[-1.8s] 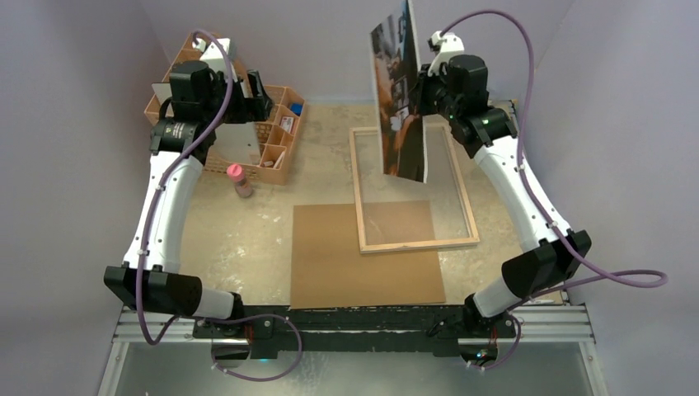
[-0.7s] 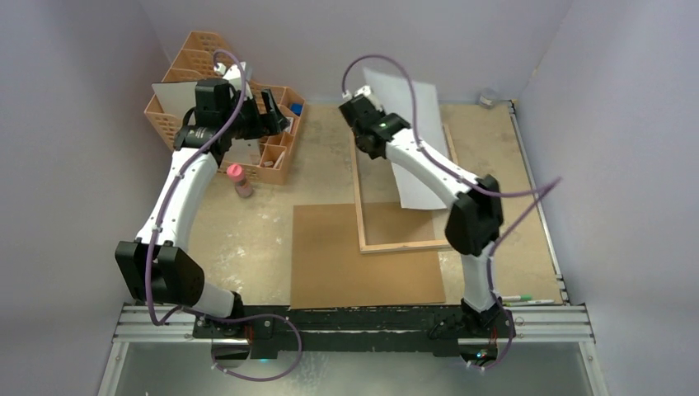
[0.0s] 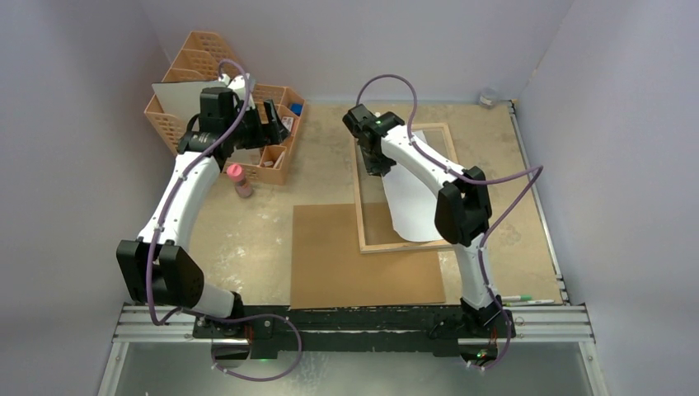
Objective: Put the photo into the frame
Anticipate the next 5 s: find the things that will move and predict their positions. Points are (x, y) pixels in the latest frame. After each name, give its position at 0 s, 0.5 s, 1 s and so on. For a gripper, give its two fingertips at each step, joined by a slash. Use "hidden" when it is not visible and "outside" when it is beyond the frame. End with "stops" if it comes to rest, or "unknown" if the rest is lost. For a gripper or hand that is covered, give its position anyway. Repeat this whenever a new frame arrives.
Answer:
photo print with white back: (418, 186) (423, 185) (421, 184) (415, 185) (410, 186) (410, 186) (410, 186) (410, 186) (408, 178) (406, 163) (405, 156)
wooden picture frame: (410, 186) (410, 186) (410, 186) (410, 186) (410, 186) (410, 186) (410, 186) (410, 186) (408, 178) (406, 163) (405, 156)
robot's left gripper: (263, 137)/(289, 133) (265, 139)/(290, 136) (265, 139)/(291, 136) (265, 139)/(291, 136) (270, 142)/(295, 139) (323, 180)/(346, 180) (320, 237)/(342, 237) (302, 245)/(325, 245) (301, 244)/(324, 243) (300, 243)/(323, 242) (285, 240)/(314, 236)
robot's right gripper: (383, 174)/(383, 174) (396, 167)/(396, 167) (390, 167)/(395, 166) (361, 157)/(387, 155) (413, 140)/(439, 148) (401, 173)/(422, 180) (394, 224)/(415, 227) (398, 245)/(418, 248) (397, 243)/(416, 246) (396, 215)/(416, 219) (404, 211)/(428, 216)

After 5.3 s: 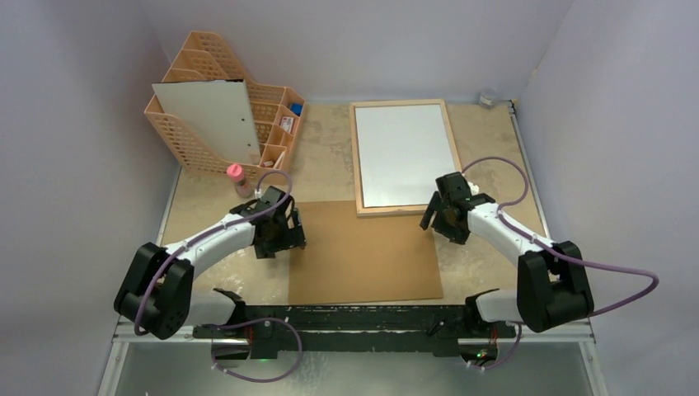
brown backing board: (364, 251) (365, 251) (363, 250) (360, 245) (351, 247) (332, 245) (303, 253) (293, 255) (287, 255) stops
robot's left gripper: (275, 254)/(303, 246) (292, 255)/(316, 246) (291, 256)/(310, 250) (287, 249)/(307, 244) (281, 257)/(301, 249) (261, 250)/(282, 241) (224, 258)/(248, 246) (213, 265)/(244, 247) (202, 269)/(233, 246) (197, 266)/(227, 241) (197, 256)/(228, 232)
robot's right gripper: (426, 228)/(449, 238) (414, 230)/(435, 240) (406, 230)/(426, 237) (402, 228)/(420, 231) (391, 225)/(408, 225) (376, 231)/(392, 230) (352, 244)/(366, 242) (345, 247)/(360, 245) (339, 248)/(354, 246) (336, 248)/(351, 245) (341, 259)/(363, 258)

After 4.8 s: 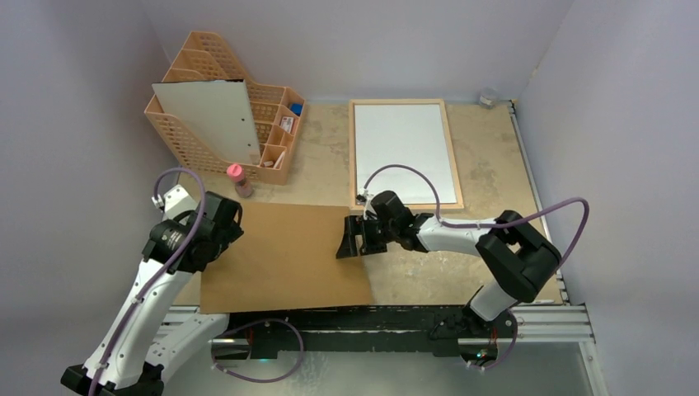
brown backing board: (285, 256) (277, 247) (273, 250) (273, 251) (273, 251) (272, 251) (271, 250) (278, 247) (285, 244) (303, 241) (311, 241)
robot's left gripper: (198, 256)/(228, 232) (197, 255)/(228, 232) (207, 250)/(238, 229) (246, 241)/(277, 228) (214, 225)/(238, 204) (196, 230)/(215, 207) (202, 227)/(217, 204) (207, 231)/(221, 210) (215, 235)/(229, 214) (232, 233)/(243, 213) (239, 234)/(249, 214)
robot's right gripper: (338, 257)/(358, 254) (345, 260)/(366, 260) (339, 262)/(355, 264) (340, 237)/(358, 243) (340, 223)/(359, 230) (332, 222)/(350, 227) (325, 224)/(340, 227) (327, 223)/(343, 226) (332, 206)/(350, 208) (349, 192)/(367, 198) (364, 193)/(385, 198)

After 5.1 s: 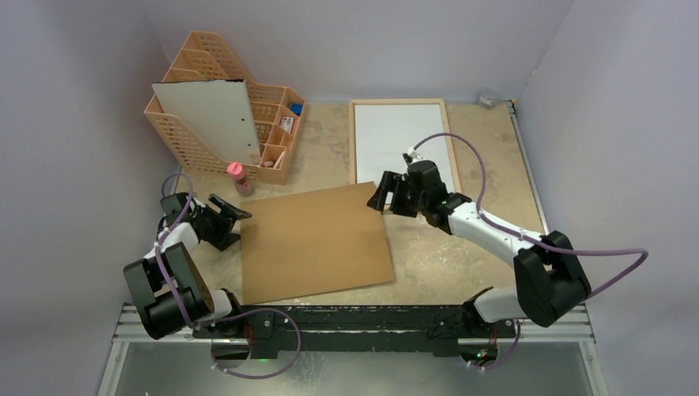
brown backing board: (312, 242) (312, 242) (310, 241) (309, 237) (309, 234) (320, 208) (355, 142) (375, 97) (369, 92) (353, 85) (347, 108)
robot's left gripper: (240, 235)/(250, 215) (240, 238)/(250, 217) (239, 236)/(250, 215) (232, 234)/(243, 214) (238, 238)/(249, 218) (231, 233)/(243, 212) (209, 216)/(223, 193) (233, 188)/(249, 169) (283, 97)/(295, 80) (300, 68)/(309, 46) (304, 88)/(313, 67)
robot's right gripper: (369, 204)/(390, 207) (366, 229)/(386, 232) (362, 228)/(372, 229) (359, 220)/(362, 220) (350, 219)/(353, 220) (351, 200)/(351, 200) (379, 134)/(379, 134) (428, 88)/(428, 88) (405, 95)/(405, 95) (371, 121)/(371, 121) (360, 144)/(360, 144)

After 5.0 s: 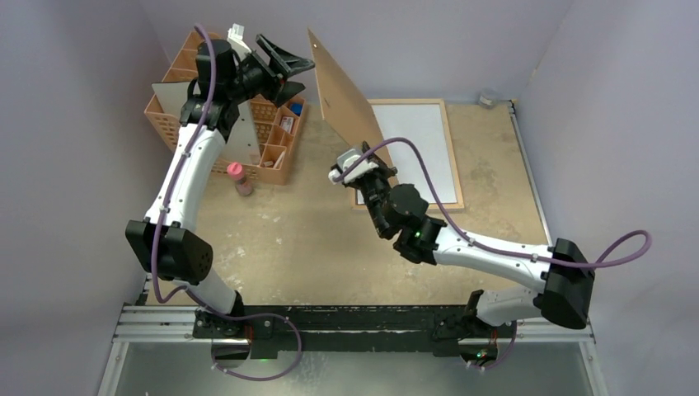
photo print with white back: (404, 154) (404, 154) (404, 154) (404, 154) (404, 154) (404, 154) (404, 154) (403, 154) (402, 154) (384, 173) (377, 180)
wooden picture frame: (404, 154) (404, 154) (404, 154) (404, 154) (404, 154) (404, 154) (404, 154) (403, 154) (402, 154) (384, 173) (377, 180)
brown backing board: (347, 107) (348, 125) (342, 128) (321, 105) (313, 96) (323, 107) (334, 113) (340, 117) (345, 123) (351, 145) (356, 164)
robot's left gripper: (304, 85)/(313, 63) (302, 104)/(313, 84) (304, 111)/(305, 109) (292, 96)/(294, 95) (278, 72)/(279, 72) (289, 91)/(290, 90) (297, 95)/(298, 94) (304, 97)/(305, 96) (310, 101)/(311, 100) (319, 120)/(320, 119) (325, 138)/(325, 137)
robot's right gripper: (361, 141)/(361, 141) (356, 155)/(356, 155) (350, 167)/(350, 167) (342, 185)/(363, 162) (368, 165)/(398, 144) (437, 113)/(468, 117) (452, 139)/(471, 148) (448, 146)/(457, 149) (448, 149)/(452, 150) (430, 176)/(433, 177) (423, 175)/(439, 182)

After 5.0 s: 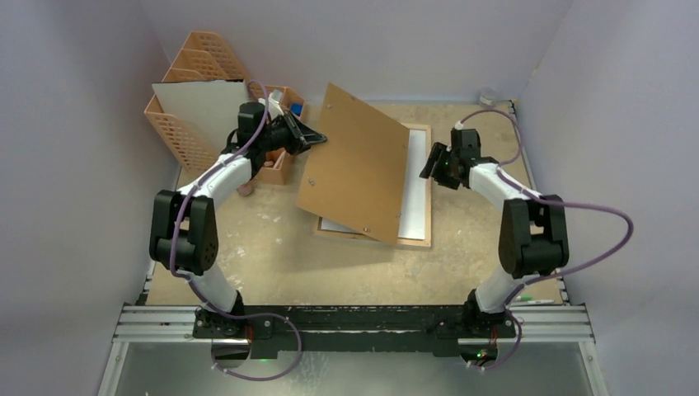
brown backing board: (356, 164) (367, 163) (376, 168) (378, 171) (379, 165) (380, 171) (380, 173) (380, 177) (380, 180) (380, 182) (382, 186)
robot's left gripper: (325, 139)/(326, 138) (332, 140)/(333, 138) (341, 145)/(341, 144) (344, 148)/(345, 147) (346, 140)/(347, 139) (348, 149)/(350, 146) (342, 159)/(354, 146) (336, 176)/(357, 166) (321, 168)/(345, 162) (324, 191)/(330, 189) (324, 201)/(333, 198)
robot's right gripper: (423, 175)/(439, 182) (425, 192)/(432, 196) (432, 192)/(443, 200) (434, 198)/(445, 206) (431, 202)/(441, 210) (428, 199)/(438, 208) (428, 199)/(438, 208) (428, 199)/(439, 207) (433, 200)/(447, 208) (405, 185)/(418, 191) (351, 201)/(360, 204)

